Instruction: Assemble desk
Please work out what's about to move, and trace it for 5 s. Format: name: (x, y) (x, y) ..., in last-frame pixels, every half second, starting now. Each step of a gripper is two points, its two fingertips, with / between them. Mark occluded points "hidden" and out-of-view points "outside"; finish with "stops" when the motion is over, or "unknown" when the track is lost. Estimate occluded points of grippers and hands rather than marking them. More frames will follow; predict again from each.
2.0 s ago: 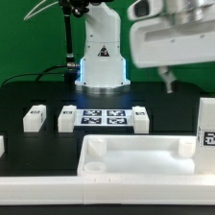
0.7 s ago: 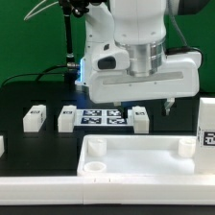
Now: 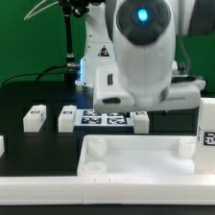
white desk leg: (141, 120) (141, 120) (141, 120) (141, 120) (139, 106) (134, 87) (124, 80) (112, 79) (101, 79) (95, 84) (95, 95)
gripper: (130, 117)/(161, 115) (129, 120)/(159, 118) (130, 122)/(155, 121) (135, 122)/(149, 122) (135, 119)/(148, 119) (125, 77)/(140, 76) (122, 77)/(138, 76) (99, 62)/(118, 59) (93, 65)/(114, 63) (78, 50)/(99, 50) (78, 52)/(101, 52)

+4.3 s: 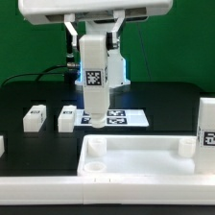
white desk leg: (95, 79) (95, 91) (95, 102) (96, 114) (97, 124) (94, 129) (94, 131) stops
white desk leg: (210, 136) (210, 136) (210, 136) (210, 136) (209, 136) (208, 135) (206, 133) stops
gripper: (83, 49)/(105, 48) (79, 55)/(101, 55) (70, 58)/(93, 58) (88, 85)/(110, 85) (88, 93)/(109, 94) (85, 104)/(106, 104) (86, 104)/(108, 105) (74, 104)/(121, 106) (73, 104)/(121, 106) (76, 100)/(124, 97) (65, 113)/(111, 111)

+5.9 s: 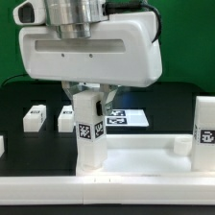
white desk leg: (90, 131) (96, 132) stops
gripper: (84, 111)/(100, 114) (101, 113)/(103, 118) (102, 113)/(105, 121) (91, 112)/(124, 117) (77, 114)/(124, 113) (89, 114)/(110, 115) (91, 114)/(102, 117) (95, 113)/(98, 120) (91, 116)/(120, 122) (76, 117)/(118, 117) (80, 116)/(106, 115)

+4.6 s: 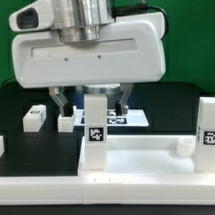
gripper: (71, 116)/(116, 114) (81, 116)/(106, 115) (89, 114)/(105, 117) (104, 115)/(104, 120) (102, 114)/(109, 121) (89, 114)/(118, 118) (79, 113)/(119, 114) (87, 113)/(104, 115) (93, 113)/(95, 117) (100, 111)/(95, 121) (90, 112)/(115, 119)

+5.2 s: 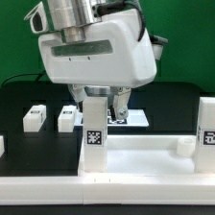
gripper: (87, 113)/(117, 118) (76, 118)/(123, 115) (85, 117)/(105, 117) (85, 115)/(97, 118) (100, 112)/(98, 118) (100, 113)/(94, 120) (111, 94)/(100, 104) (119, 81)/(110, 89) (138, 82)/(134, 90) (143, 85)/(141, 95) (142, 94)/(142, 103)

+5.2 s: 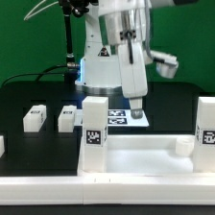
white desk leg: (95, 135) (95, 135) (95, 135) (93, 135) (93, 135) (93, 135) (98, 135) (121, 133) (154, 129) (196, 123) (195, 120)
white desk leg: (208, 135) (208, 135) (208, 135) (207, 136) (207, 136) (207, 136) (203, 131) (187, 114) (179, 108) (164, 104) (139, 103)
white desk top: (147, 159) (147, 159) (147, 159) (146, 160) (146, 160) (146, 160) (143, 158) (132, 152) (139, 150) (154, 150) (145, 149)
gripper: (137, 105)/(139, 114) (133, 130)/(135, 141) (140, 141)/(143, 155) (141, 146)/(142, 150) (141, 147)/(141, 148) (141, 147)/(141, 148) (128, 143)/(129, 144) (106, 141)/(108, 142) (103, 143)/(106, 143) (107, 150)/(110, 149) (102, 155)/(104, 154)

